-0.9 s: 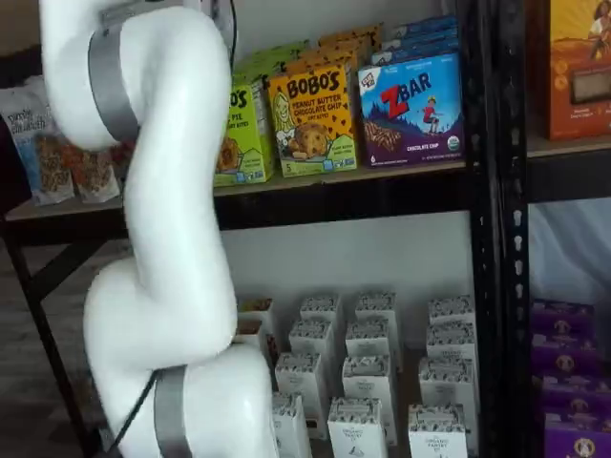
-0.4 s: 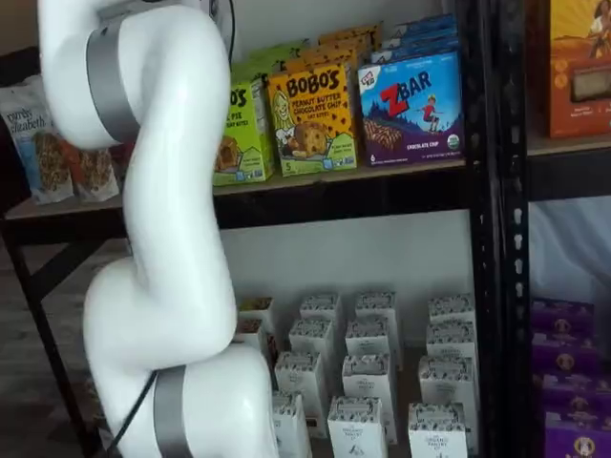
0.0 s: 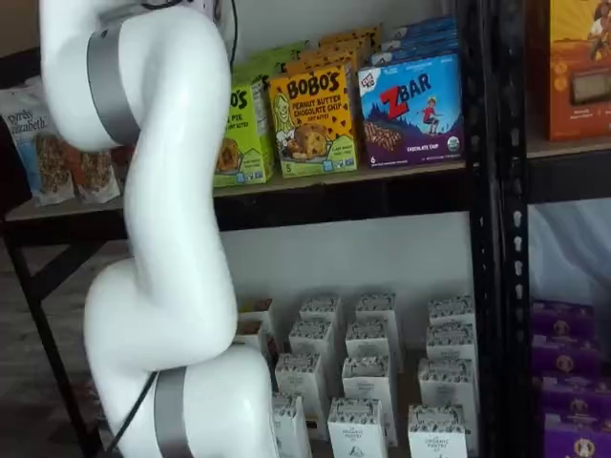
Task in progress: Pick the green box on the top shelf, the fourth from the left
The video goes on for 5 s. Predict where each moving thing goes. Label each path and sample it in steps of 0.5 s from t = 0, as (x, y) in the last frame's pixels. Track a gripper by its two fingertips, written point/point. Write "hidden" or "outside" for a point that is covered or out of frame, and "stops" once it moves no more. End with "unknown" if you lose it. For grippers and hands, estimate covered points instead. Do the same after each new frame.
robot gripper: (189, 70)/(221, 64) (198, 73)/(230, 68) (205, 79)/(237, 73) (210, 87)/(242, 81) (211, 92)/(243, 86) (212, 96)/(243, 90) (213, 96)/(241, 91) (217, 95)/(238, 90) (220, 94)/(235, 90) (220, 93)/(234, 88) (215, 91)/(229, 86)

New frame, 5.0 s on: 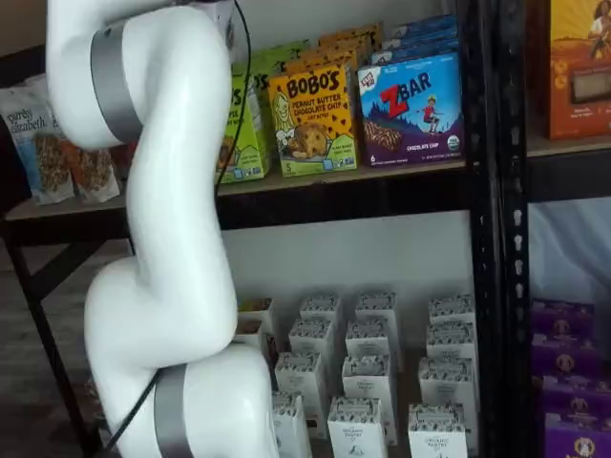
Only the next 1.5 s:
green Bobo's box: (232, 128) (225, 125) (218, 123) (213, 125)
robot gripper: (215, 91)/(229, 86) (208, 87)/(222, 82) (200, 83)/(215, 78) (195, 82)/(210, 77)

